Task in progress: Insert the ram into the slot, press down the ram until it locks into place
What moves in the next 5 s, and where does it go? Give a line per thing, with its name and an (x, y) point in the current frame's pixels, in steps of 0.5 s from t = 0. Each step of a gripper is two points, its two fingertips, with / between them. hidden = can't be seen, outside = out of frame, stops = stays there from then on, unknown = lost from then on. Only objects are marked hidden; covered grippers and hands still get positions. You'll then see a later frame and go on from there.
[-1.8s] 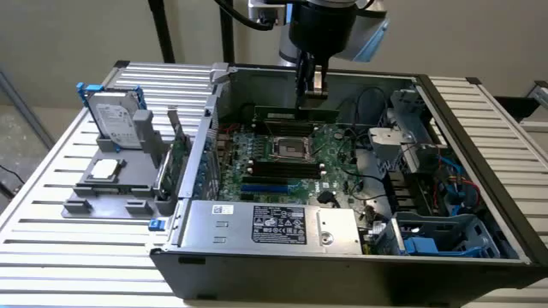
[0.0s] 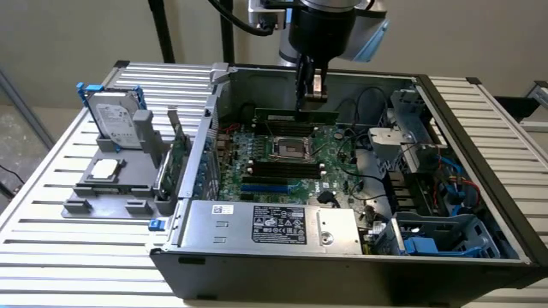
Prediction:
green RAM stick: (296, 117) (294, 121) (293, 125) (290, 128) (288, 129) (287, 129) (289, 133) (290, 137) (290, 140) (290, 145) (289, 148)
gripper: (301, 115)/(301, 116) (299, 119)/(299, 121) (297, 123)/(298, 125) (295, 126)/(295, 128) (292, 127)/(292, 128) (292, 128)/(292, 129) (293, 131)/(293, 133) (294, 135)/(294, 137) (294, 139)/(294, 141) (293, 143)/(294, 145) (293, 147)/(293, 148)

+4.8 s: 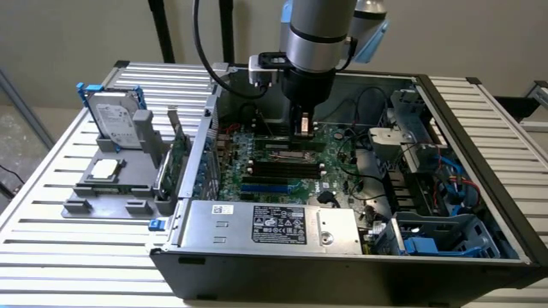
green RAM stick: (289, 147) (289, 150) (289, 154) (289, 157) (289, 160) (289, 161) (288, 163) stops
gripper: (293, 145)/(293, 147) (293, 149)/(293, 150) (293, 152)/(293, 153) (293, 155)/(293, 156) (292, 159)/(293, 160) (292, 162)/(292, 164) stops

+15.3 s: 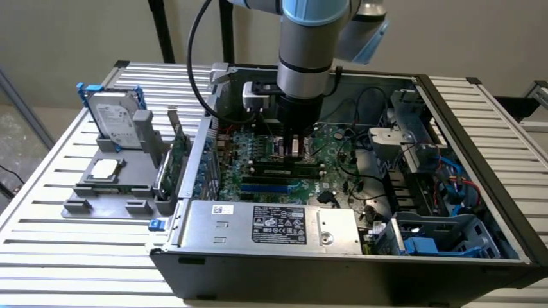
gripper: (287, 166)/(287, 166) (288, 163)/(288, 163) (292, 157)/(292, 157) stops

